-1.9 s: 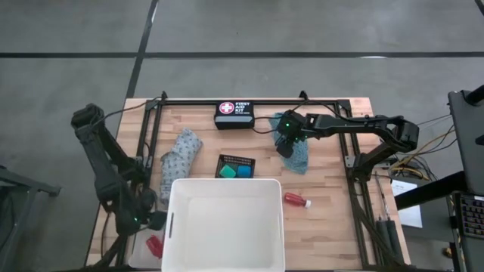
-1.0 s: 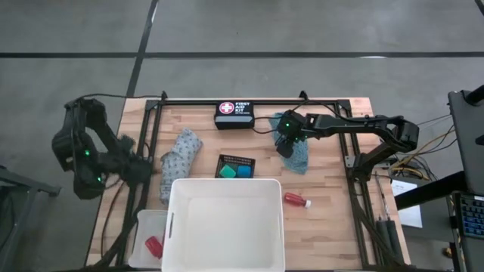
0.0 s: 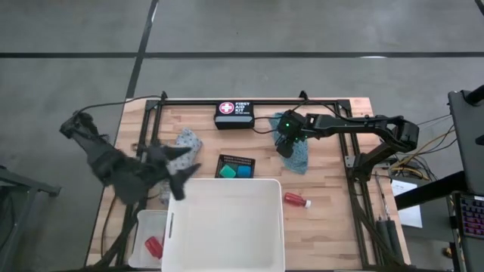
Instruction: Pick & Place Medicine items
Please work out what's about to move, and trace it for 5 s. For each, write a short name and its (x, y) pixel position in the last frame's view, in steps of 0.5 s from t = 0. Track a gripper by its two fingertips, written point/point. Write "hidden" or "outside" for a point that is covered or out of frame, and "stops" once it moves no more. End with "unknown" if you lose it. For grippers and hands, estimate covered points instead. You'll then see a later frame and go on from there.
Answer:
robot's left gripper: (191, 148)/(200, 163) (233, 121)/(238, 136) (234, 99)/(235, 111) (208, 92)/(210, 103) (208, 94)/(210, 104) (208, 95)/(210, 105) (208, 98)/(210, 107) stops
robot's right gripper: (279, 142)/(282, 135) (279, 142)/(282, 135) (279, 142)/(282, 135) (279, 142)/(282, 135) (279, 142)/(282, 135) (279, 142)/(282, 135) (278, 141)/(281, 134) (268, 146)/(270, 138) (261, 144)/(262, 136) (267, 147)/(267, 135) (265, 174)/(265, 162)

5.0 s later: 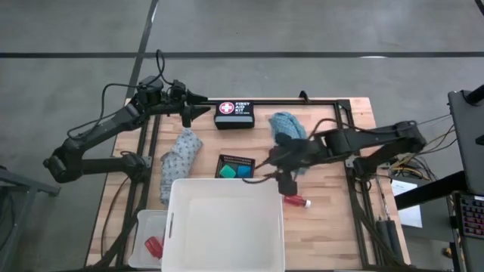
red bottle with white cap: (296, 200) (296, 200) (296, 200) (296, 200) (296, 200) (296, 200) (296, 200) (296, 200) (299, 190) (304, 173) (308, 155)
robot's right gripper: (265, 174)/(265, 162) (280, 178)/(281, 167) (298, 181)/(300, 170) (298, 188)/(299, 179) (301, 201)/(302, 190) (303, 207)/(306, 193) (301, 209)/(303, 198) (301, 207)/(302, 201) (300, 206)/(301, 201) (302, 196)/(303, 191) (308, 167)/(308, 161)

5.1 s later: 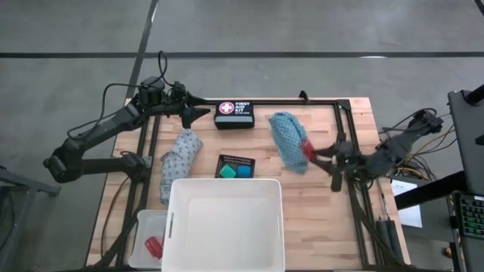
red bottle with white cap: (309, 152) (302, 126) (271, 127) (255, 132) (243, 128) (236, 123) (234, 121) (233, 122) stops
robot's left gripper: (207, 102)/(210, 110) (207, 102)/(210, 110) (207, 102)/(210, 110) (207, 102)/(210, 110) (207, 102)/(210, 107) (213, 114)/(214, 115) (219, 116)/(221, 117) (223, 116)/(224, 118) stops
robot's right gripper: (310, 160)/(311, 154) (307, 133)/(309, 127) (275, 131)/(278, 125) (258, 140)/(261, 134) (247, 139)/(250, 133) (243, 128)/(245, 122) (239, 127)/(242, 120) (237, 127)/(240, 120) (234, 128)/(236, 122) stops

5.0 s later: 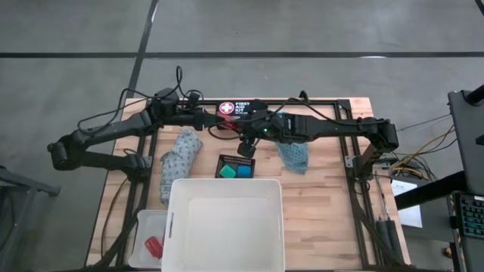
red bottle with white cap: (230, 122) (230, 122) (230, 122) (229, 122) (219, 124) (207, 128) (204, 127) (203, 126) (200, 132) (183, 144) (166, 156)
robot's left gripper: (224, 118)/(224, 119) (224, 118)/(224, 119) (224, 119)/(224, 119) (223, 118)/(224, 119) (215, 121)/(216, 122) (200, 124)/(203, 125) (199, 123)/(202, 124) (199, 123)/(202, 123) (195, 128)/(198, 129) (166, 149)/(170, 150) (155, 153)/(159, 153)
robot's right gripper: (234, 129)/(236, 122) (233, 131)/(237, 120) (233, 133)/(237, 118) (234, 132)/(240, 116) (255, 136)/(261, 121) (273, 138)/(279, 123) (284, 133)/(290, 119) (283, 135)/(289, 120) stops

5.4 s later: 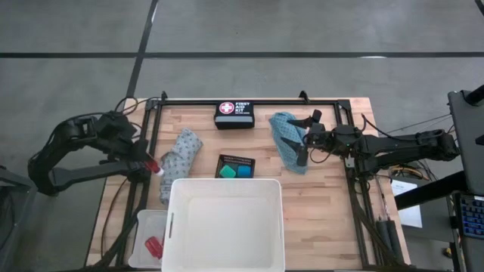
red bottle with white cap: (153, 165) (171, 147) (188, 137) (194, 144) (182, 151) (173, 152) (163, 166) (149, 198) (144, 216) (146, 221) (148, 226)
robot's left gripper: (147, 159)/(151, 159) (166, 143)/(167, 145) (184, 127)/(183, 132) (190, 140)/(187, 146) (178, 148)/(177, 154) (167, 146)/(168, 152) (161, 160)/(162, 165) (149, 189)/(152, 191) (145, 207)/(148, 212) (147, 218)/(151, 223) (147, 222)/(151, 226)

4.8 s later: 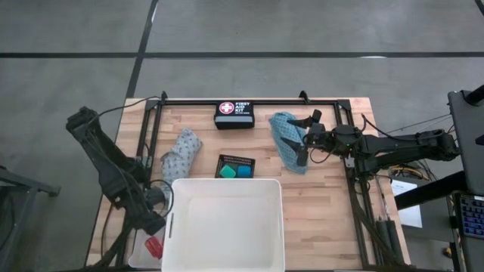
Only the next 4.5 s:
red bottle with white cap: (147, 224) (148, 227) (148, 226) (150, 224) (152, 222) (152, 226) (150, 236) stops
red bottle: (155, 248) (155, 248) (155, 248) (155, 248) (155, 248) (155, 249) (155, 254) (151, 260) stops
robot's left gripper: (149, 219)/(153, 224) (146, 221)/(151, 226) (146, 218)/(153, 227) (142, 219)/(150, 228) (145, 206)/(152, 215) (146, 203)/(153, 212) (139, 224)/(146, 233) (140, 219)/(147, 229) (148, 201)/(155, 210) (162, 179)/(168, 187)

